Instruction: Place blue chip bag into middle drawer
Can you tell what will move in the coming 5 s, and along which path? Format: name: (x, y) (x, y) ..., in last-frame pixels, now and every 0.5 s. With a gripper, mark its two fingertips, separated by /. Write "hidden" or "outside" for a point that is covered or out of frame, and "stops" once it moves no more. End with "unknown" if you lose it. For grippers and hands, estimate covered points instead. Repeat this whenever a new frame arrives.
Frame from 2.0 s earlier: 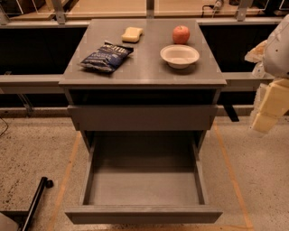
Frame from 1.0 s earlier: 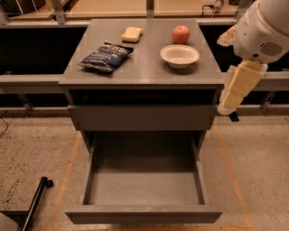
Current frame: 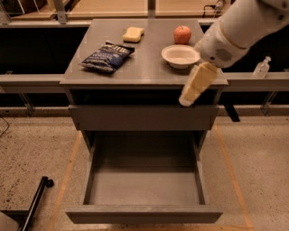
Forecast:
robot gripper: (184, 104)/(185, 92) (170, 96)/(171, 85) (163, 95)/(164, 84) (157, 96)/(158, 85) (149, 94)/(151, 85) (144, 94)/(146, 84) (139, 92)/(141, 83) (129, 87)/(130, 77) (117, 83)/(115, 75) (108, 79)/(108, 66) (99, 75)/(102, 60)

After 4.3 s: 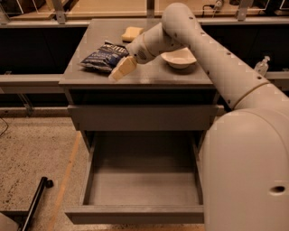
blue chip bag: (107, 58) (107, 58) (106, 57) (104, 57) (102, 60) (105, 65) (122, 75) (142, 90) (146, 98) (143, 109) (144, 135)
robot gripper: (112, 80)/(111, 68) (102, 76)/(104, 62) (96, 76)/(99, 59) (97, 73)/(100, 61) (100, 70)/(102, 62) (105, 69)/(106, 63) (122, 78)/(123, 73) (142, 94)/(143, 89) (146, 105)/(146, 99) (142, 115)/(143, 109) (143, 137)/(143, 132)

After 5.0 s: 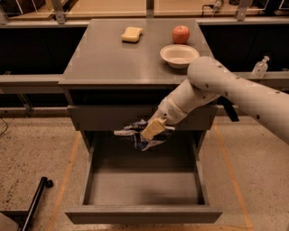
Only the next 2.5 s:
blue chip bag: (144, 135) (143, 159) (143, 168) (144, 171) (144, 175) (142, 176)
robot gripper: (143, 137)/(143, 132) (142, 161)/(142, 156) (142, 170)/(142, 165) (142, 173)/(142, 168) (142, 177)/(142, 172) (139, 178)/(140, 173)

